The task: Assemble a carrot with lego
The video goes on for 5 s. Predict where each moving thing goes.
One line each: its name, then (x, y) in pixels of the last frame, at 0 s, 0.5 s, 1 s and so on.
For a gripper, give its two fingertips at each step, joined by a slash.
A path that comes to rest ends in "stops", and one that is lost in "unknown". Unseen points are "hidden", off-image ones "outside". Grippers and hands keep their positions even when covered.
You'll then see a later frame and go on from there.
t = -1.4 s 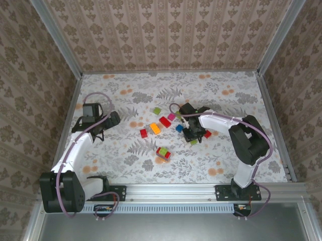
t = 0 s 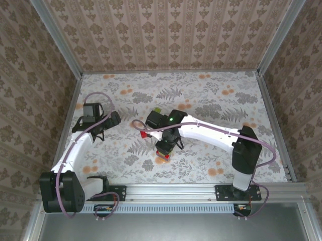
robot's right gripper: (164, 151)/(167, 146) (162, 151)/(166, 146) (162, 152)/(165, 147) (162, 153)/(165, 148) (162, 153)/(165, 148) (162, 154)/(165, 149) (162, 153)/(165, 149) (162, 149)/(164, 144) (164, 150)/(167, 144) (162, 152)/(168, 141) (186, 132)/(198, 124)

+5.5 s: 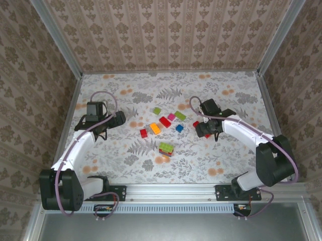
robot's left gripper: (105, 122)/(121, 117) (105, 123)/(122, 117) (105, 123)/(122, 117) (106, 122)/(122, 118) (106, 122)/(122, 117) (107, 122)/(123, 117) (107, 121)/(123, 117) (117, 117)/(132, 115) (151, 126)/(159, 137) (158, 140)/(166, 155) (159, 141)/(167, 155)
robot's right gripper: (201, 132)/(214, 128) (202, 136)/(213, 133) (202, 137)/(208, 135) (198, 136)/(207, 135) (199, 138)/(207, 137) (199, 137)/(207, 136) (199, 136)/(207, 136) (200, 135)/(205, 135) (197, 133)/(202, 133) (195, 134)/(200, 134) (195, 135)/(200, 135)

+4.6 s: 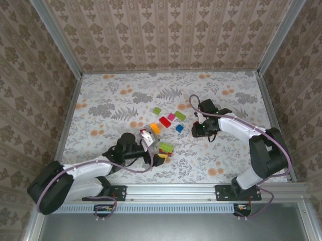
robot's left gripper: (159, 141)/(167, 156) (160, 139)/(167, 155) (161, 139)/(167, 153) (165, 142)/(168, 154) (168, 144)/(169, 154) (168, 147)/(169, 152) (170, 146)/(170, 152) (171, 145)/(172, 151) stops
robot's right gripper: (195, 135)/(200, 134) (194, 136)/(200, 135) (193, 135)/(199, 134) (192, 135)/(198, 134) (192, 136)/(197, 135) (190, 134)/(195, 133) (181, 138)/(187, 137) (177, 145)/(182, 144) (174, 145)/(180, 144) stops

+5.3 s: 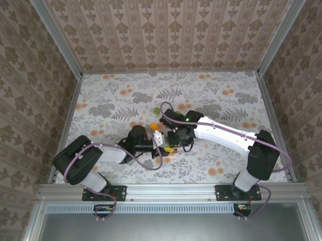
small red lego brick: hidden hidden hidden (178, 143) (178, 142) (178, 141) (177, 140) (177, 139) (176, 137) (174, 136) (171, 135)
robot's left gripper: (172, 144)/(173, 150) (172, 144)/(173, 150) (172, 144)/(173, 150) (172, 144)/(173, 150) (170, 143)/(172, 155) (167, 138)/(170, 156) (167, 140)/(170, 158) (164, 136)/(169, 153) (165, 137)/(169, 154) stops
robot's right gripper: (174, 144)/(180, 144) (175, 145)/(181, 144) (175, 145)/(182, 144) (172, 145)/(186, 143) (175, 141)/(189, 139) (185, 152)/(198, 150) (183, 152)/(196, 150) (183, 148)/(196, 147) (185, 142)/(198, 141) (185, 139)/(198, 138) (181, 135)/(194, 134)

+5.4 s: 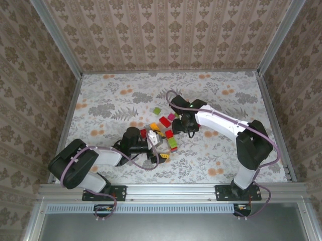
small red lego brick: (169, 134) (164, 135) (165, 139) (165, 142) (164, 142) (163, 140) stops
robot's left gripper: (165, 138)/(169, 155) (165, 138)/(169, 154) (165, 136)/(170, 153) (166, 133)/(171, 149) (165, 133)/(171, 148) (164, 132)/(169, 145) (166, 131)/(170, 145) (167, 132)/(171, 145) (169, 134)/(172, 144) stops
robot's right gripper: (177, 131)/(189, 130) (173, 132)/(185, 130) (168, 133)/(180, 129) (173, 127)/(185, 123) (185, 124)/(198, 123) (187, 127)/(200, 125) (189, 125)/(201, 122) (189, 124)/(202, 121) (193, 125)/(205, 122) (192, 128)/(203, 125) (192, 126)/(202, 123)

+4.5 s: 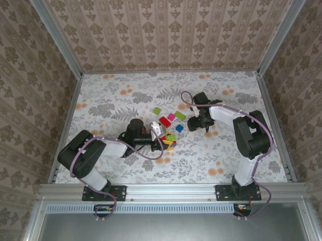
robot's right gripper: (192, 128)/(203, 125) (192, 126)/(202, 123) (194, 126)/(201, 124) (196, 126)/(200, 125) (188, 125)/(194, 125) (185, 130)/(190, 129) (177, 133)/(183, 132) (176, 136)/(181, 136) stops

